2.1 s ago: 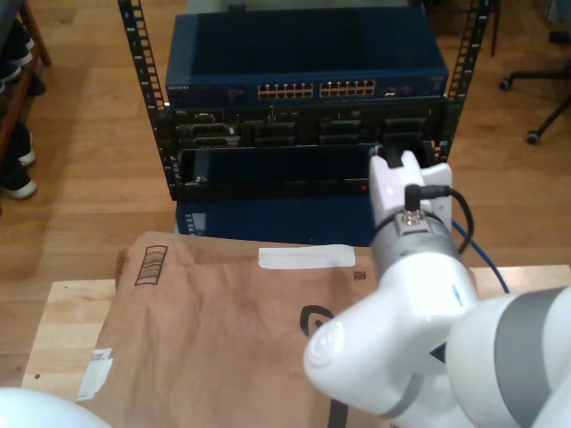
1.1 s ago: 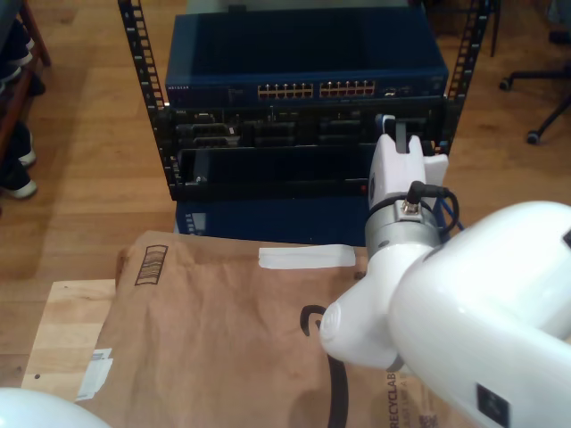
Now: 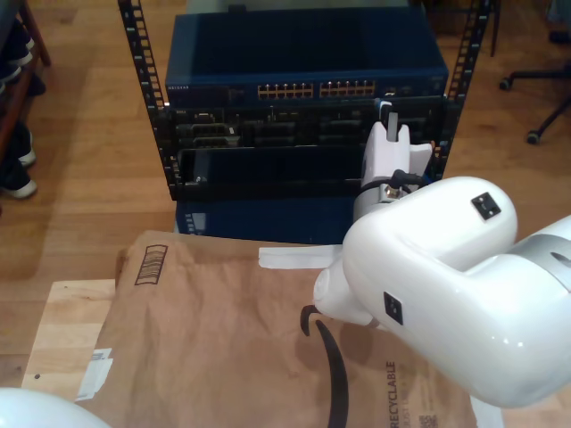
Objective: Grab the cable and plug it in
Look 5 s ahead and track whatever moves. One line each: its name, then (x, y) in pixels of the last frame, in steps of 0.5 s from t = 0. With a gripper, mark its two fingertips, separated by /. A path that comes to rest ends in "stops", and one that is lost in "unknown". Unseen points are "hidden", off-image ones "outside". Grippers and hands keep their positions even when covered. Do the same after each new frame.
blue ethernet cable: (426, 181) (423, 175) (420, 172) (418, 170) stops
robot's right gripper: (386, 111)/(385, 116) (384, 101)/(383, 106) (381, 99)/(380, 104) (378, 98)/(377, 103) stops

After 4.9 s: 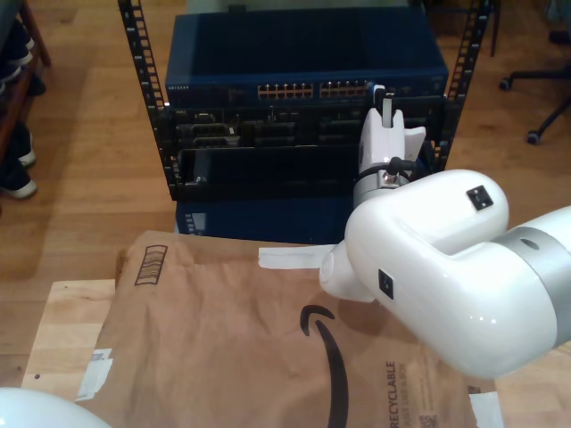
robot's right gripper: (379, 94)/(378, 99) (376, 96)/(375, 101) (376, 95)/(375, 100) (377, 95)/(376, 100) (377, 92)/(376, 96) (374, 96)/(373, 101) (369, 99)/(368, 104) (364, 87)/(362, 103) (369, 90)/(366, 107) (372, 94)/(370, 110) (374, 100)/(374, 103)

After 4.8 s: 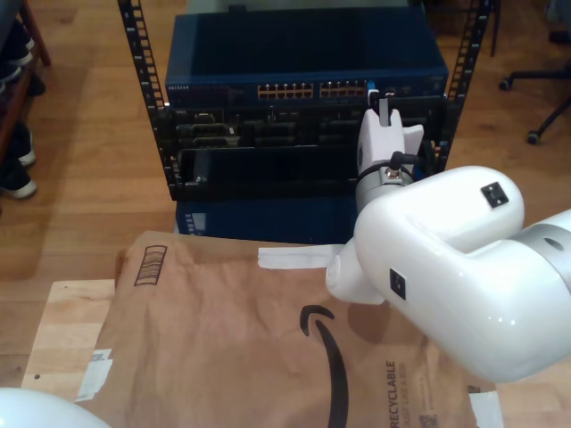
robot's right gripper: (374, 98)/(372, 106) (375, 99)/(374, 102) (369, 92)/(367, 108) (372, 112)/(371, 132) (400, 108)/(403, 139) (520, 121)/(538, 173) outside outside outside outside outside

